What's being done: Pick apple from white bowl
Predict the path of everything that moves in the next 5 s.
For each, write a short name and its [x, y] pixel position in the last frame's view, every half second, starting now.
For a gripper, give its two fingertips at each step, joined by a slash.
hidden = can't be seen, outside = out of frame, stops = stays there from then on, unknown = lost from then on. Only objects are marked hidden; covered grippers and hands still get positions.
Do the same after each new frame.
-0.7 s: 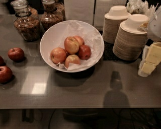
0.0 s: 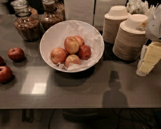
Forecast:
gripper with yellow fingers: [141, 74]/[137, 28] [130, 72]/[127, 27] [118, 71]/[117, 26] [103, 67]/[102, 23] [88, 62]/[87, 20] [79, 58]/[78, 21] [76, 58]/[77, 23] [74, 58]/[76, 25] [73, 59]/[75, 28] [72, 60]/[74, 31] [70, 58]/[72, 34]

